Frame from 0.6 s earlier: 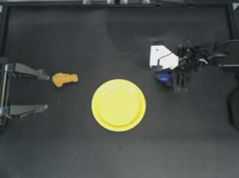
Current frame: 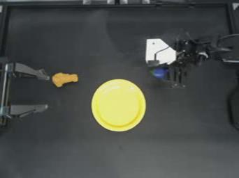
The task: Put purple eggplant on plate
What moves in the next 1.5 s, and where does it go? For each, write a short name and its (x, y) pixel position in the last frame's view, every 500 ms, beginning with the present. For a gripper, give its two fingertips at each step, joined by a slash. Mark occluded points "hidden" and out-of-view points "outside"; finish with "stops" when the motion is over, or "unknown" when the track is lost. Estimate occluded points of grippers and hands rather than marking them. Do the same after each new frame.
purple toy eggplant: (160, 73) (137, 88) (125, 101) (119, 106)
right gripper: (161, 80)/(161, 67) (140, 94)/(139, 82) (127, 107)/(125, 95) (122, 112)/(119, 100)

